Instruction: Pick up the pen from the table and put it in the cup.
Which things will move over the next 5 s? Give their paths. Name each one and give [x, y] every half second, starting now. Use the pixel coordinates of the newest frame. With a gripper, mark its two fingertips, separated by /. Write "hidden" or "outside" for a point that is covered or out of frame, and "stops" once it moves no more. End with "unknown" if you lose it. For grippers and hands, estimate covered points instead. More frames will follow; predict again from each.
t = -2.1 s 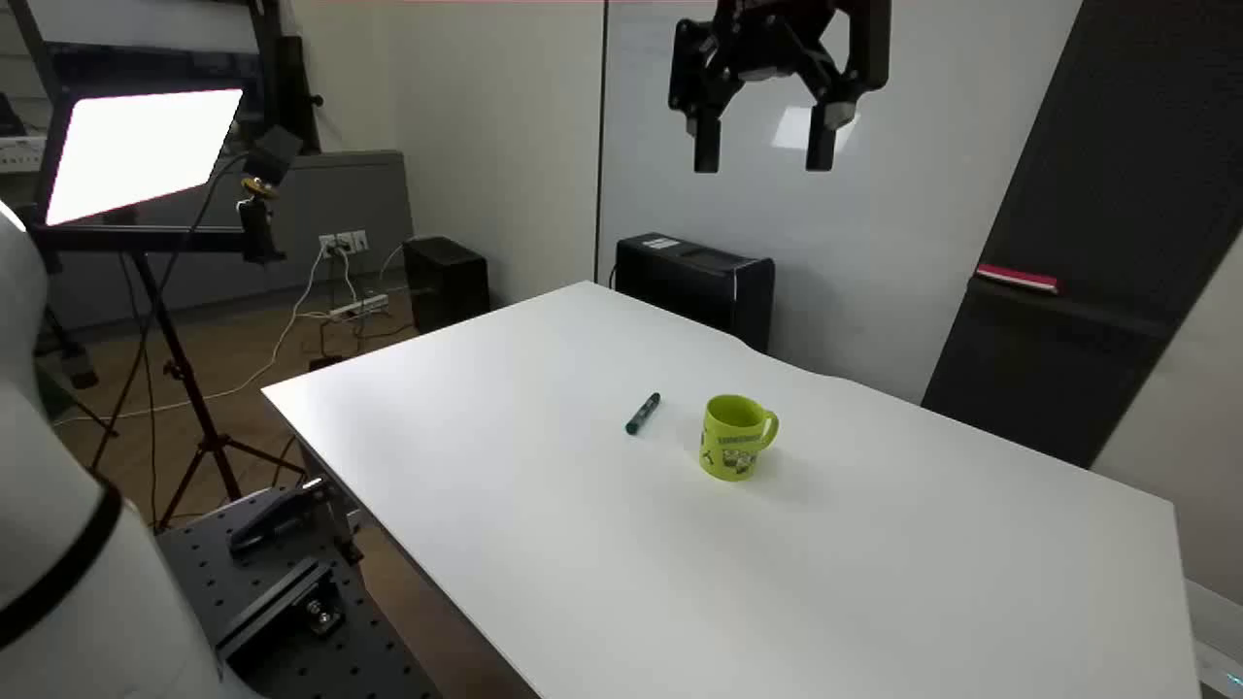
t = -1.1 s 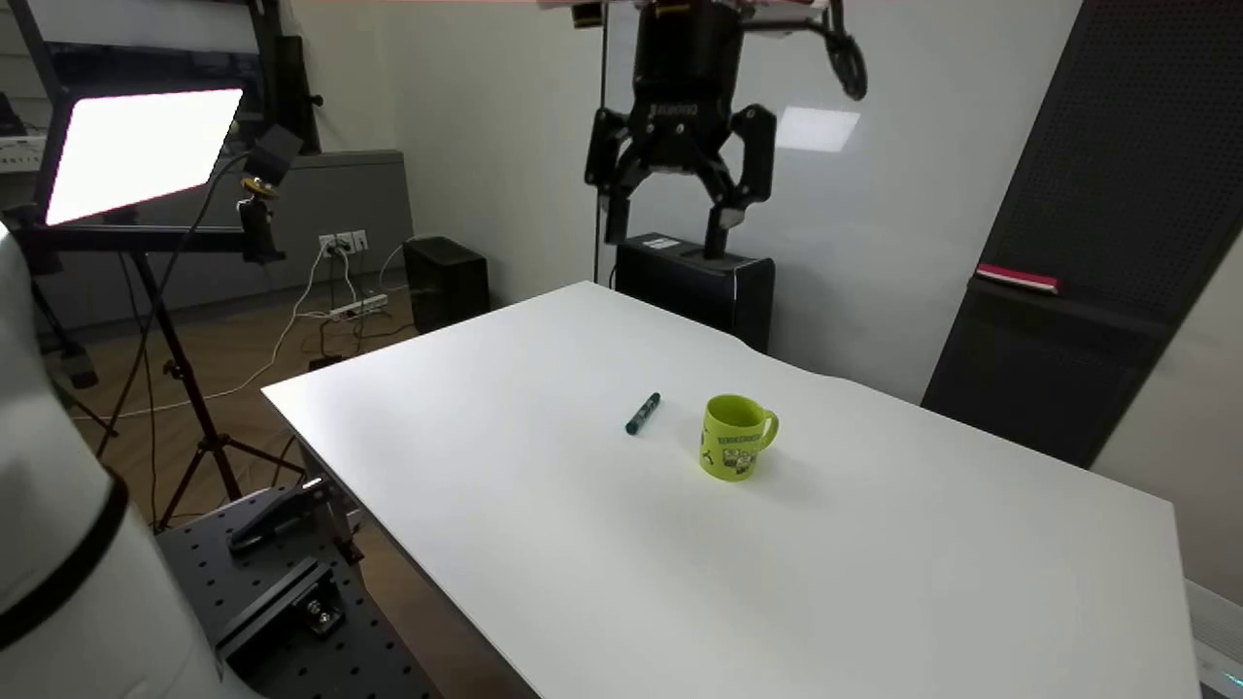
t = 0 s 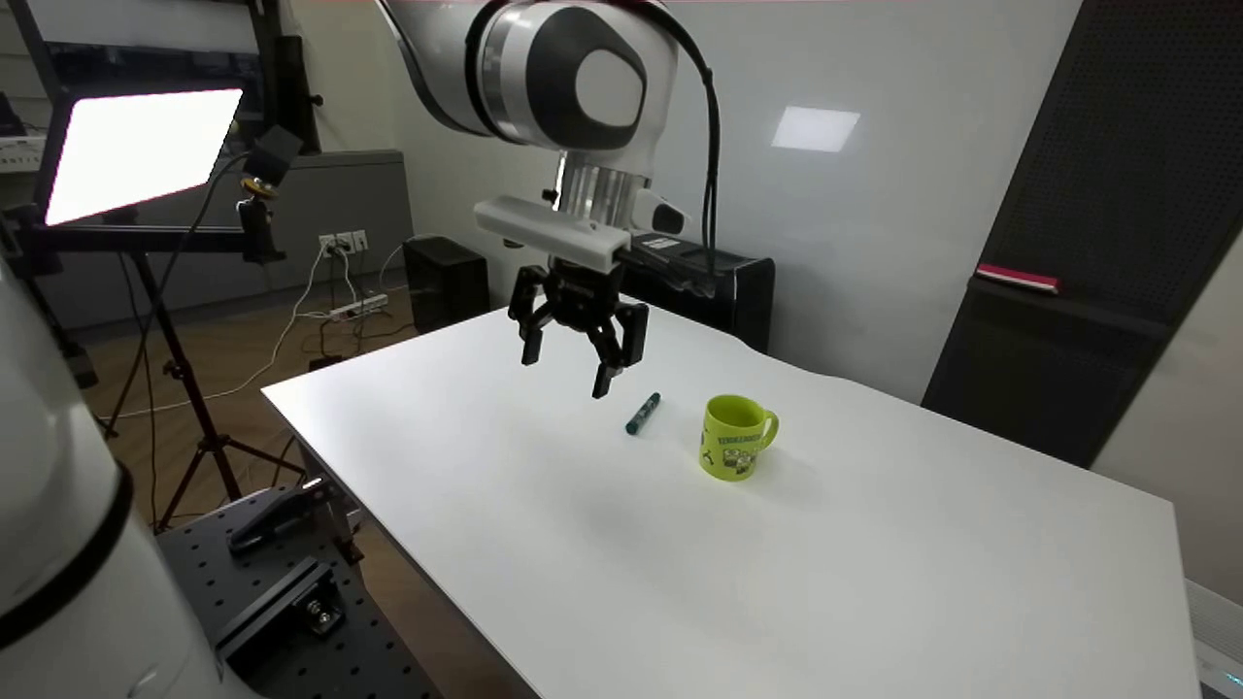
gripper: [599, 393]/[534, 364] [600, 391]/[536, 362] [600, 392]/[535, 363] [653, 397]/[589, 369] [710, 383]/[648, 361] [702, 383]/[643, 367] [681, 386]/[624, 374] [674, 391]/[620, 379] [672, 394]/[618, 381] [672, 395]/[617, 382] [666, 411]/[613, 397]

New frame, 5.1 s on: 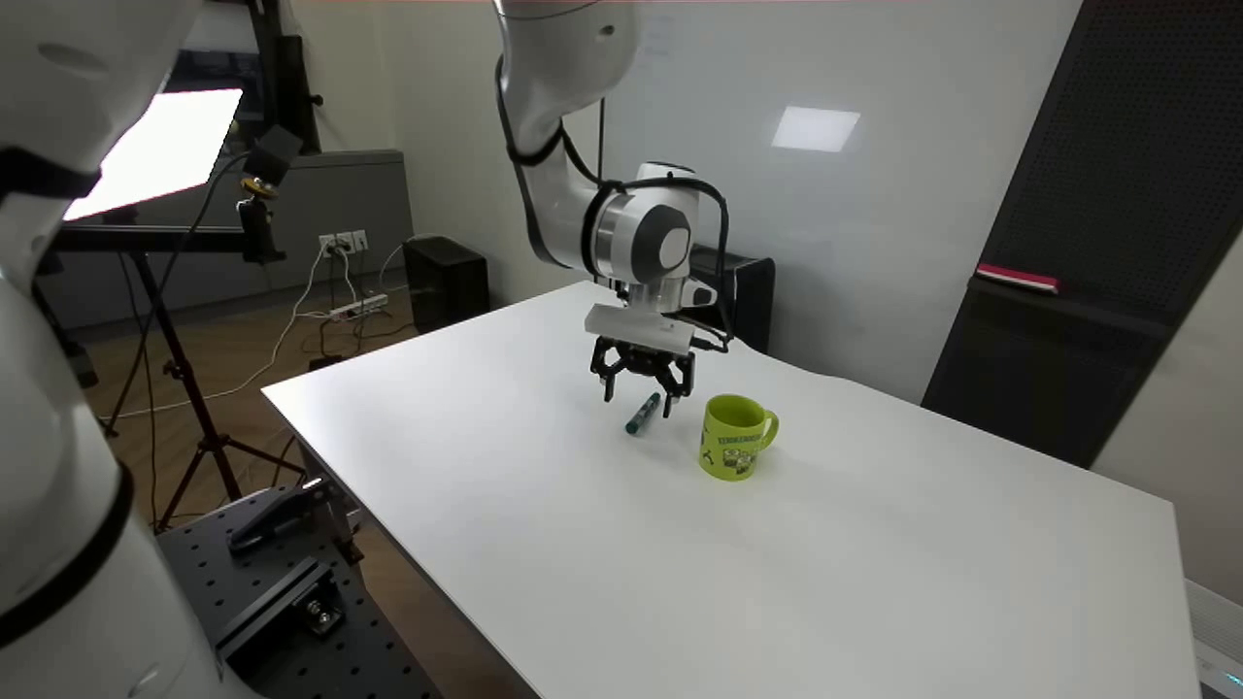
green marker pen: [643, 414] [643, 414] [643, 414] [646, 414] [655, 417] [671, 424] [681, 422] [694, 398] [708, 373] [726, 361] [722, 362]
gripper: [665, 414]/[612, 400] [657, 435]/[606, 423] [664, 443]/[613, 432] [683, 436]/[632, 426] [674, 434]/[640, 427] [675, 439]/[661, 436] [681, 443]/[667, 439] [698, 410]/[683, 407] [711, 388]/[697, 384] [732, 377]/[716, 373] [720, 376]/[705, 368]

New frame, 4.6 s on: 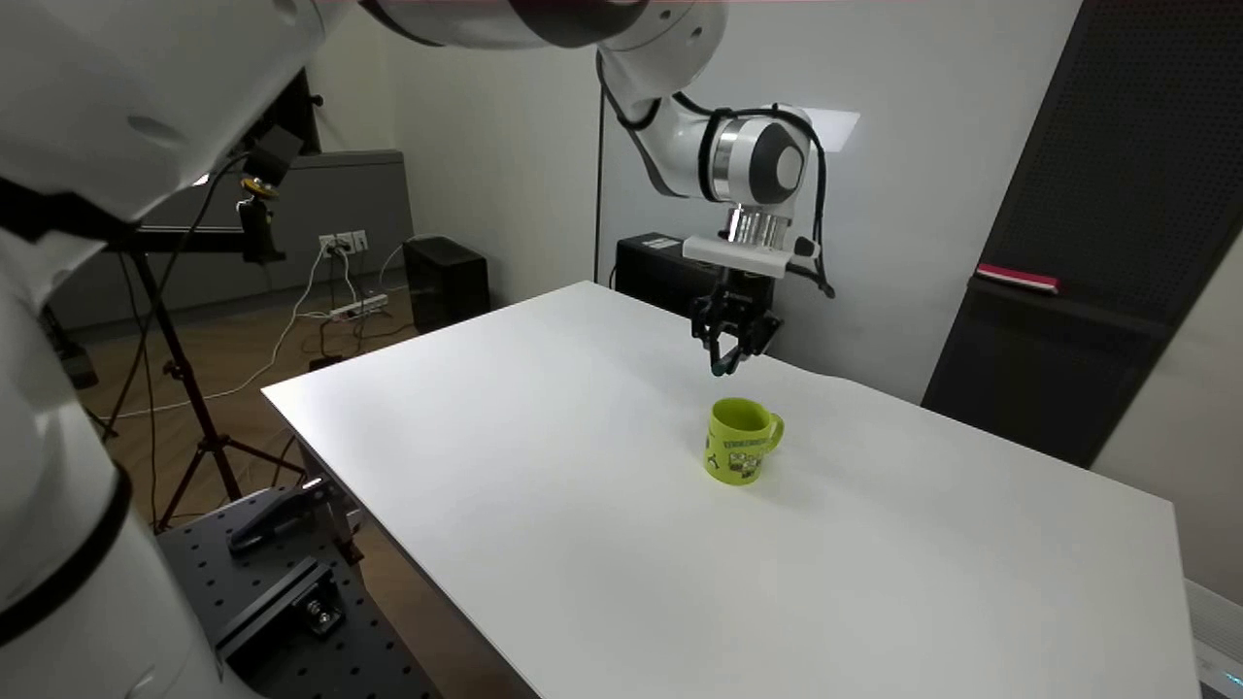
green marker pen: [726, 359] [721, 363] [730, 381] [719, 368] [713, 381] [708, 396] [707, 414] [713, 420] [726, 413] [732, 401] [726, 396]
gripper: [731, 376]/[715, 371] [718, 378]/[704, 370] [726, 396]/[714, 384] [714, 382]/[703, 370] [701, 392]/[691, 379] [697, 411]/[687, 397] [698, 430]/[688, 416] [696, 438]/[686, 424] [720, 426]/[709, 412] [723, 411]/[713, 397] [716, 409]/[708, 395]

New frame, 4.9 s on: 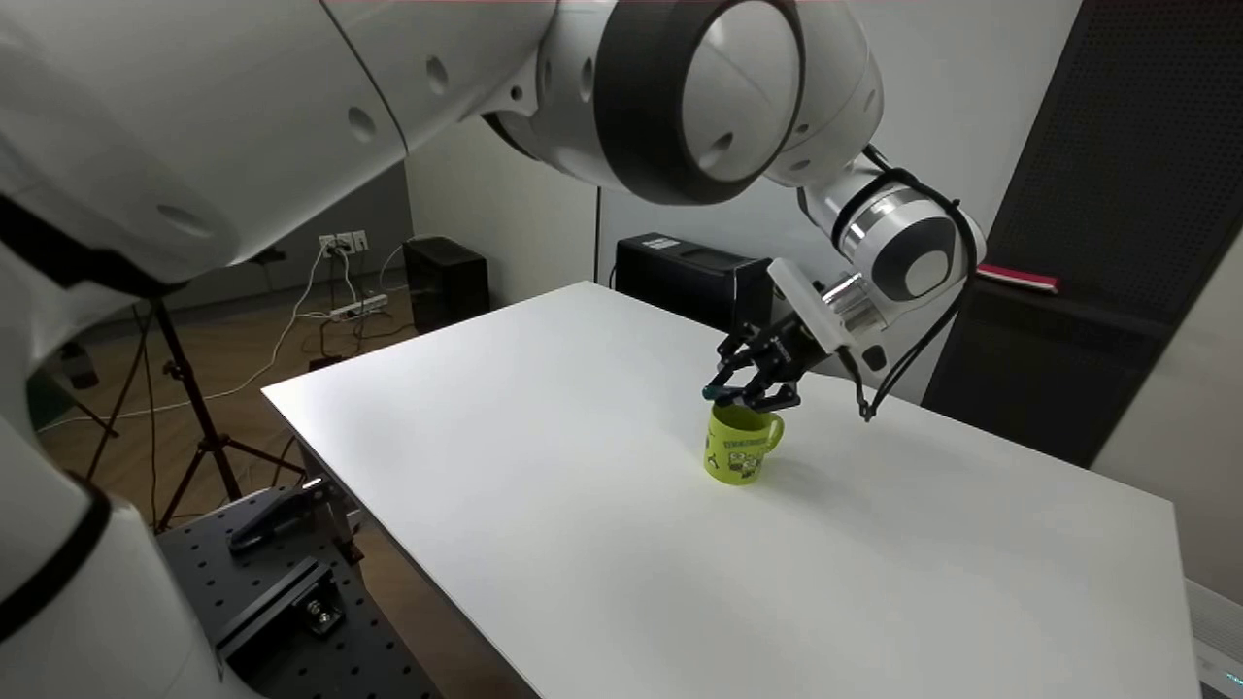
green marker pen: [726, 398] [725, 382] [715, 384] [706, 391] [702, 405] [706, 414] [708, 420] [708, 412] [718, 412] [733, 428] [738, 439]
gripper: [717, 409]/[709, 395] [715, 394]/[707, 380] [704, 390]/[698, 376] [694, 400]/[689, 386] [690, 414]/[685, 399] [694, 426]/[689, 412] [697, 431]/[692, 416] [696, 420]/[692, 405] [705, 415]/[701, 400] [714, 428]/[706, 392] [729, 434]/[700, 383]

